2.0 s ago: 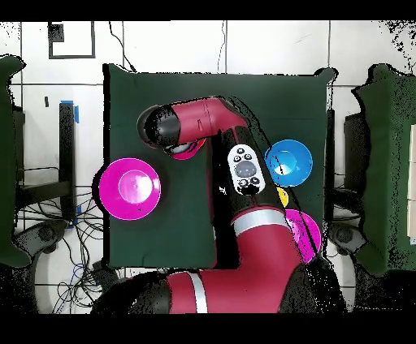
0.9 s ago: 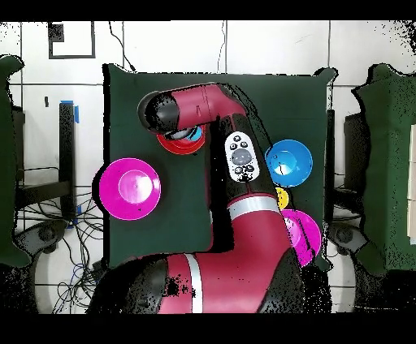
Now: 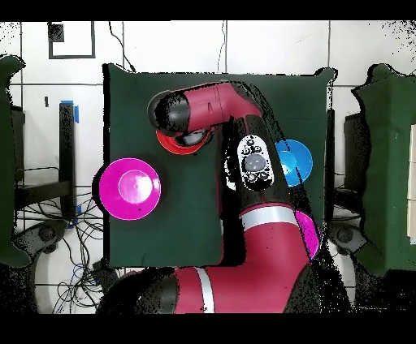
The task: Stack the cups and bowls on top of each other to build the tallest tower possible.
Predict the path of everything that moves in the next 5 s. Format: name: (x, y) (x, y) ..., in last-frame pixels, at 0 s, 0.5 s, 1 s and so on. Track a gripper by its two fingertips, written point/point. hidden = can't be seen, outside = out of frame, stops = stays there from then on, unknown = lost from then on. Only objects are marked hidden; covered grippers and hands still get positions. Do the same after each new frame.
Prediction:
gripper: (198, 130)/(198, 130) (204, 135)/(204, 135) (201, 142)/(201, 142) (189, 143)/(189, 143) (180, 125)/(180, 125) (176, 109)/(176, 109) (176, 108)/(176, 108) (179, 122)/(179, 122) (194, 130)/(194, 130) (232, 127)/(232, 127) (238, 145)/(238, 145)

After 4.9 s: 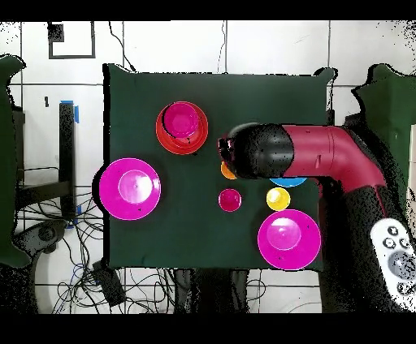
gripper: (242, 143)/(242, 143) (223, 142)/(223, 142) (213, 145)/(213, 145) (212, 162)/(214, 162) (208, 169)/(222, 164) (211, 177)/(224, 172) (212, 182)/(224, 177) (213, 177)/(225, 171) (212, 178)/(223, 174) (217, 182)/(228, 177) (220, 181)/(231, 176)

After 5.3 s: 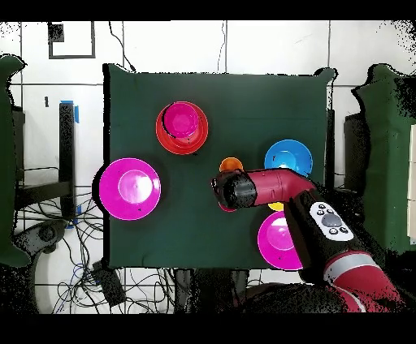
orange cup: (231, 169) (239, 171) hidden hidden hidden hidden hidden hidden hidden hidden hidden
gripper: (220, 180)/(231, 176) (229, 173)/(229, 173) (234, 173)/(234, 173) (222, 154)/(222, 154) (187, 125)/(187, 125) (169, 108)/(169, 108) (181, 110)/(181, 110) (181, 118)/(181, 118) (173, 120)/(173, 120) (176, 118)/(176, 118) (180, 121)/(180, 121)

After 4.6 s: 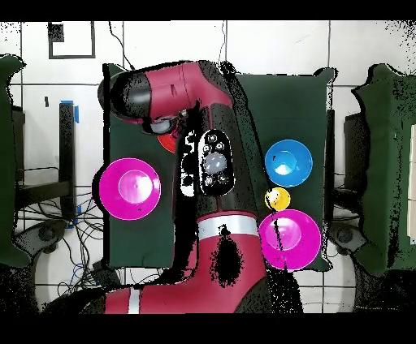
gripper: (179, 117)/(179, 117) (179, 122)/(179, 122) (165, 128)/(165, 128) (166, 132)/(166, 132) (174, 134)/(174, 134) (175, 135)/(180, 134) (172, 136)/(185, 134) (172, 133)/(185, 131) (172, 123)/(185, 121) (174, 120)/(187, 118) (173, 124)/(186, 123)

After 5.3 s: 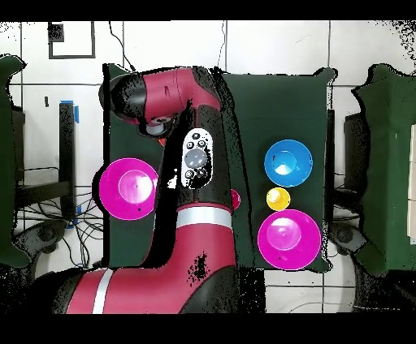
small pink bowl: hidden hidden hidden hidden (200, 136) (199, 138) (195, 144) (190, 145) (190, 145) (190, 143) hidden
orange cup: hidden (195, 67) (196, 56) (187, 57) stops
gripper: (173, 127)/(186, 126) (173, 128)/(186, 126) (174, 127)/(187, 126) (181, 114)/(194, 113) (192, 109)/(205, 108) (194, 120)/(207, 120) (184, 135)/(197, 136) (173, 141)/(185, 145) (176, 140)/(183, 142) (181, 139)/(181, 139) (206, 147)/(206, 147)

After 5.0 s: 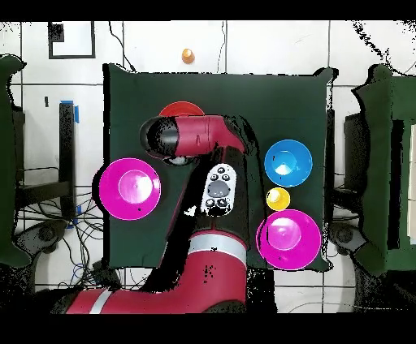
gripper: (189, 142)/(189, 142) (226, 149)/(236, 149) (243, 138)/(256, 136) (242, 133)/(255, 131) (227, 114)/(241, 115) (223, 104)/(237, 106) (206, 94)/(220, 95) (189, 87)/(204, 88) (186, 79)/(200, 81) (182, 92)/(195, 94) (176, 107)/(189, 109)

